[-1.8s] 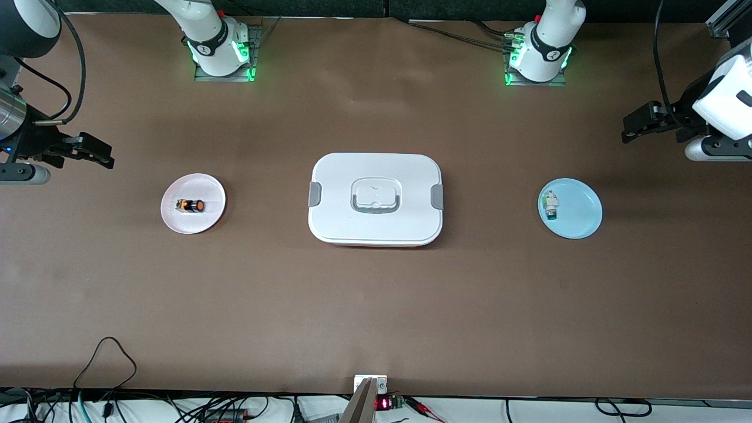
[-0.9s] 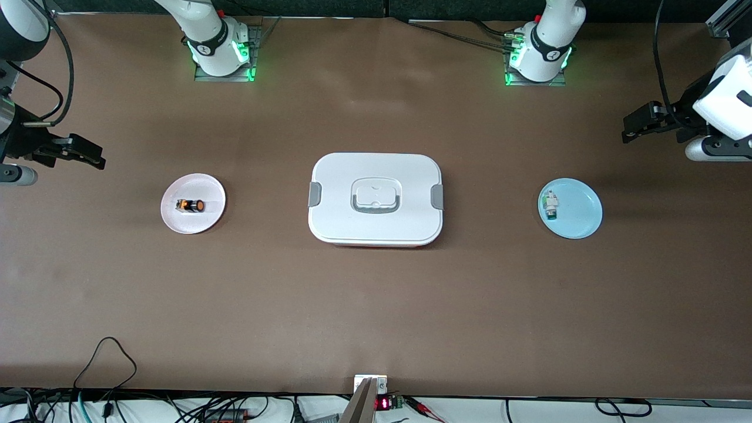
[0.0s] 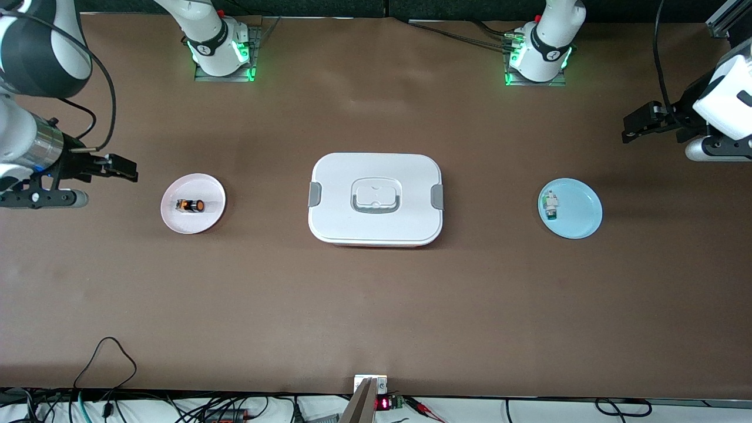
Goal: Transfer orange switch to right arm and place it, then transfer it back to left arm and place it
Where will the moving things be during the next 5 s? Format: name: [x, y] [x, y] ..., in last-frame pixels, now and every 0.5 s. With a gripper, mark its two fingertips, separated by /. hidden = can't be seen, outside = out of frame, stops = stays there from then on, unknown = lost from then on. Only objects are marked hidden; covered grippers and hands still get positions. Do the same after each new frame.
robot's right gripper: [90, 177]/[133, 177] [104, 193]/[145, 193] [123, 209]/[161, 209] [149, 212]/[183, 211] [161, 208]/[192, 208] [170, 207]/[200, 207] [171, 205]/[200, 205] [175, 203]/[204, 202] [176, 202]/[205, 202] [186, 205]/[207, 203] [182, 215]/[205, 211]

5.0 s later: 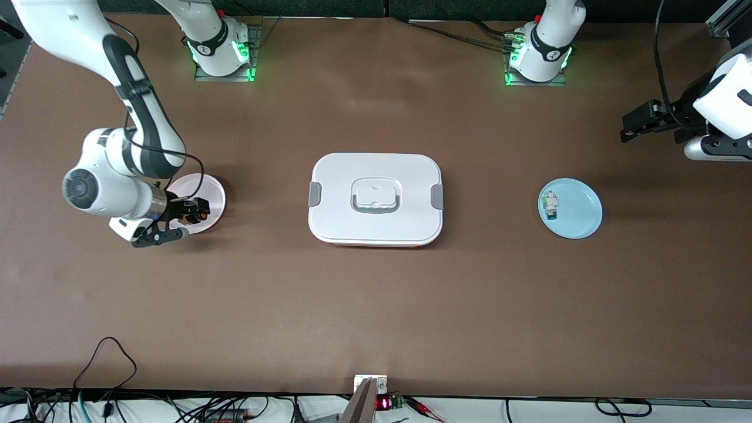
orange and black switch: [194, 213] [198, 199] [215, 182] [265, 158] [311, 136] [331, 133] [362, 132] [396, 132] [414, 137] [423, 137] [423, 137]
robot's left gripper: [623, 138]/[673, 139] [623, 138]/[673, 139] [623, 137]/[672, 138] [617, 133]/[665, 136] [599, 129]/[643, 134] [552, 111]/[581, 123] [550, 132]/[558, 138] [548, 152]/[546, 146] [510, 145]/[505, 137] [471, 156]/[467, 145] [441, 159]/[438, 147]
robot's right gripper: [182, 216]/[204, 211] [160, 211]/[187, 201] [202, 192]/[230, 171] [255, 176]/[276, 145] [307, 162]/[319, 124] [337, 154]/[339, 114] [373, 156]/[370, 117] [406, 153]/[405, 114] [423, 160]/[425, 121] [429, 160]/[431, 122] [429, 160]/[432, 122]

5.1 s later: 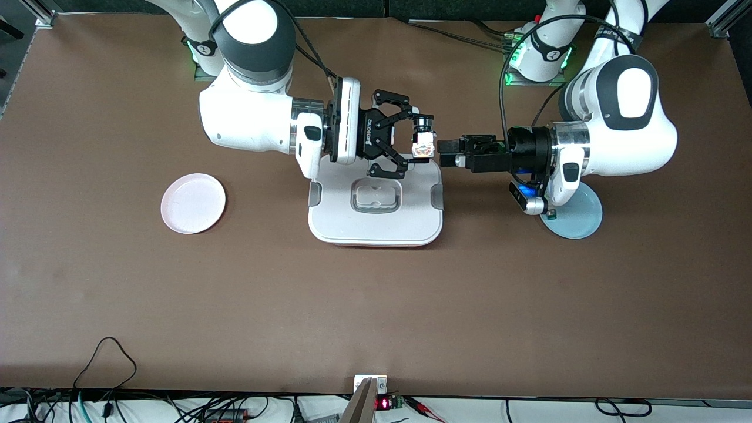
orange and black switch: [423, 137] [423, 138] [423, 139] [423, 139] [423, 139] [425, 144] [429, 145] [454, 142] [512, 139] [538, 160] [563, 181]
robot's left gripper: [439, 159]/[436, 148] [422, 159]/[420, 148] [415, 149]/[415, 141] [419, 142]/[419, 138] [419, 142]/[419, 139] [421, 144]/[421, 141] [424, 146]/[425, 143] [446, 139]/[449, 140] [510, 132]/[515, 140] [550, 139]/[555, 150] [578, 166]/[580, 178]
robot's right gripper: [429, 160]/[432, 122] [430, 159]/[432, 121] [429, 162]/[432, 124] [429, 162]/[433, 124] [430, 162]/[433, 124] [425, 168]/[430, 117] [424, 169]/[429, 119] [369, 194]/[376, 145] [275, 224]/[284, 178] [244, 216]/[266, 182] [205, 184]/[241, 174]

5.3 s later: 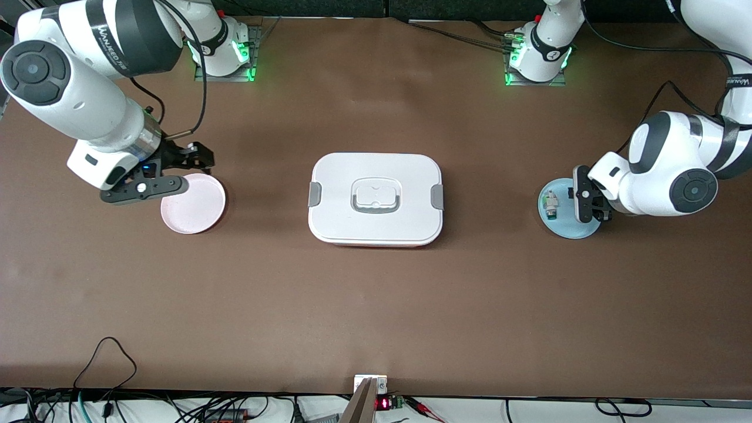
orange and black switch: [580, 195] [585, 201] [578, 208] stops
robot's left gripper: [583, 186]/[583, 198] [589, 195]/[589, 206] [578, 202]/[579, 213] [581, 205]/[582, 216] [579, 202]/[580, 218] [588, 196]/[592, 226] [609, 192]/[621, 223] [621, 177]/[652, 203] [642, 159]/[688, 175] [625, 145]/[669, 155] [618, 142]/[665, 150]
robot's right gripper: [163, 178]/[206, 171] [114, 166]/[161, 165] [49, 165]/[99, 171] [52, 164]/[96, 171] [60, 143]/[104, 148] [46, 141]/[92, 145] [51, 140]/[99, 142] [52, 135]/[100, 135] stops

